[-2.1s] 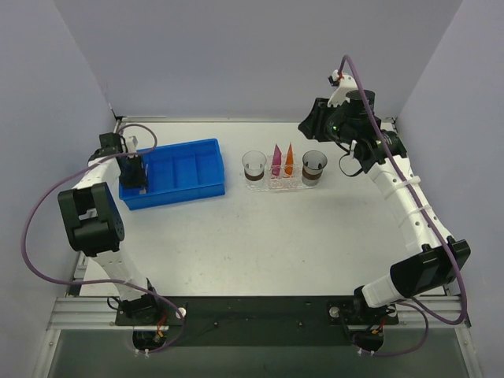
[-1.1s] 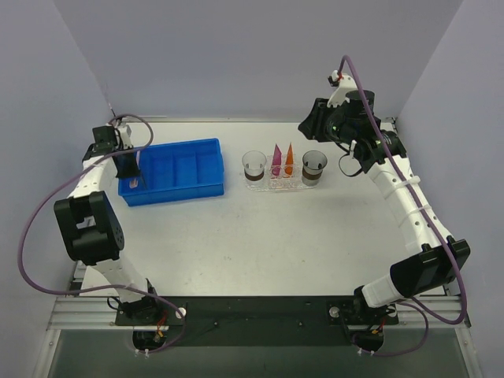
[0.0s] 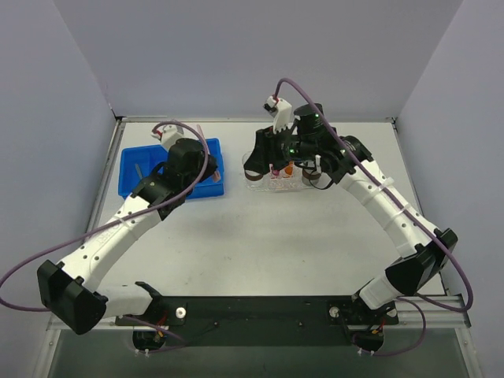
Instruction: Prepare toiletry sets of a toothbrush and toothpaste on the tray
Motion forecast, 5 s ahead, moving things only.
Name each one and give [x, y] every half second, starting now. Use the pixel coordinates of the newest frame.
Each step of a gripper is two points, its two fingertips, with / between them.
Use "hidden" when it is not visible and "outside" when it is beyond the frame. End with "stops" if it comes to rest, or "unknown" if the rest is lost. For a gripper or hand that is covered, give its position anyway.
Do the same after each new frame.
pink toothbrush: [208, 153] [231, 161] [236, 159] [241, 158] [243, 159] [242, 157] [254, 157] [270, 158] [288, 171] [303, 180] [302, 179]
robot's left gripper: [213, 159]/[213, 158] [236, 166]/[236, 166] [241, 165]/[242, 165] [245, 167]/[246, 166] [249, 168]/[249, 168] [250, 169]/[250, 169] [241, 177]/[255, 168] [205, 164]/[221, 154] [189, 157]/[208, 153] [179, 154]/[198, 150] [182, 155]/[201, 153]
robot's right gripper: [245, 166]/[256, 160] [242, 186]/[252, 182] [244, 190]/[254, 188] [244, 190]/[254, 187] [247, 189]/[255, 186] [250, 187]/[254, 185] [256, 179]/[260, 178] [271, 175]/[275, 174] [300, 202]/[304, 202] [323, 209]/[327, 208] [318, 202]/[323, 201]

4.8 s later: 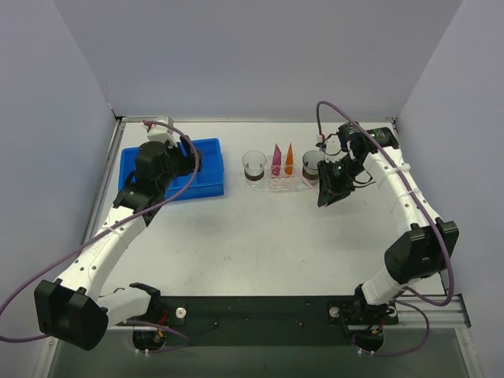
pink toothbrush: [304, 180] [299, 178] [295, 176] [293, 176] [292, 175] [290, 175] stops
robot's left gripper: [182, 155]/[201, 152] [181, 156]/[201, 155] [180, 157]/[199, 155] [177, 157]/[196, 155] [176, 158]/[195, 156] [172, 158]/[192, 155] [170, 158]/[189, 155] [167, 158]/[187, 155] [142, 176]/[159, 170] [123, 182]/[127, 180] [133, 175]/[140, 173]
robot's right gripper: [320, 205]/[324, 204] [314, 198]/[319, 198] [311, 194]/[315, 194] [309, 193]/[314, 193] [306, 193]/[311, 193] [304, 191]/[308, 191] [300, 188]/[307, 188] [298, 186]/[308, 186] [304, 160]/[316, 159] [310, 150]/[322, 149] [311, 146]/[323, 146]

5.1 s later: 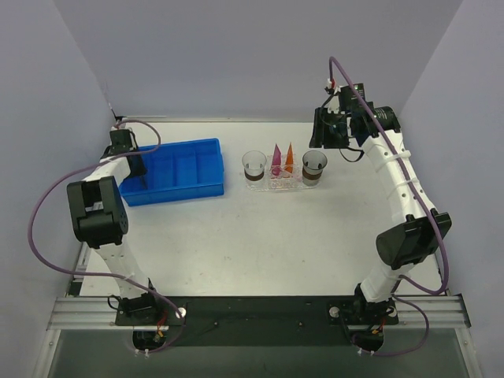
grey toothbrush: [141, 176] [142, 176] [142, 176] [142, 176] [137, 174] [148, 168] [168, 161] [198, 166] [237, 189] [247, 191] [249, 193]
robot's left gripper: [134, 175]/[140, 173] [137, 180]/[143, 178] [140, 178]/[142, 177] [140, 177]/[142, 177] [133, 164]/[135, 163] [130, 159]/[132, 158] [147, 147]/[150, 146] [198, 159]/[200, 159] [243, 183]/[245, 184] [250, 183]/[252, 184] [252, 184]/[255, 185]
robot's right gripper: [311, 146]/[323, 146] [308, 143]/[320, 144] [306, 141]/[318, 142] [306, 144]/[318, 145] [305, 146]/[317, 147] [304, 144]/[316, 145] [303, 143]/[315, 143] [279, 149]/[291, 150] [261, 151]/[271, 154] [257, 162]/[266, 166] [256, 167]/[263, 170]

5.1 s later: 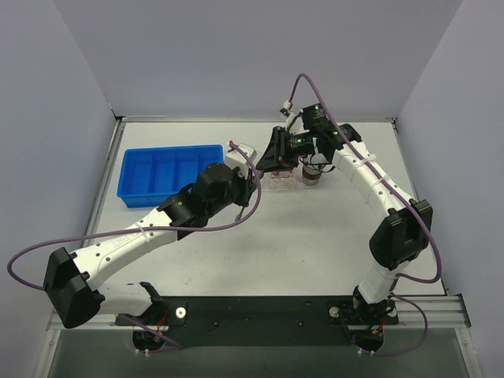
grey toothbrush: [250, 193] [252, 188] [262, 161] [262, 149] [262, 150] [250, 157] [253, 169] [257, 179] [260, 178] stops
robot's left gripper: [253, 183]/[255, 184] [247, 181]/[261, 186] [232, 166]/[246, 167] [243, 169]/[249, 170] [246, 171]/[246, 171] [237, 177]/[237, 177] [241, 189]/[241, 189] [250, 187]/[250, 187] [253, 185]/[253, 185] stops
robot's right gripper: [256, 168]/[262, 170] [259, 166]/[261, 167] [279, 135]/[280, 136] [278, 125]/[279, 126] [278, 127]/[279, 128] [289, 128]/[295, 137] [319, 125]/[330, 132] [322, 130]/[335, 137] [326, 129]/[340, 136] stops

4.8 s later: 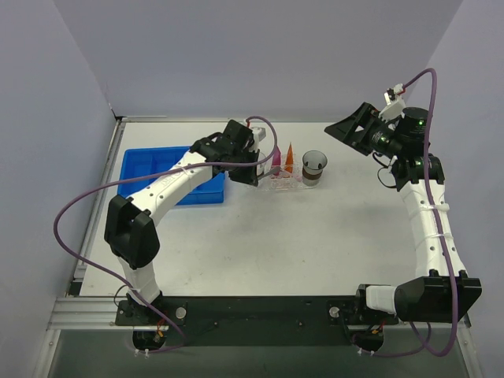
grey toothbrush: [262, 176] [263, 178] [264, 178] [264, 178] [264, 178] [265, 178] [267, 177] [269, 176] [271, 176] [276, 176] [278, 177]
robot's left gripper: [255, 184]/[255, 184] [256, 184]/[256, 184] [256, 185]/[256, 185] [256, 184]/[256, 184] [258, 185]/[258, 185] [259, 186]/[259, 186] [261, 186]/[261, 186] [260, 183]/[263, 184] [254, 181]/[269, 185] [251, 177]/[269, 181] [227, 166]/[247, 167]
robot's right gripper: [327, 129]/[341, 137] [328, 129]/[341, 137] [329, 128]/[342, 136] [329, 128]/[343, 136] [330, 129]/[343, 137] [329, 130]/[343, 137] [329, 131]/[343, 139] [329, 132]/[343, 140] [329, 132]/[343, 140] [328, 134]/[343, 142] [332, 141]/[349, 148]

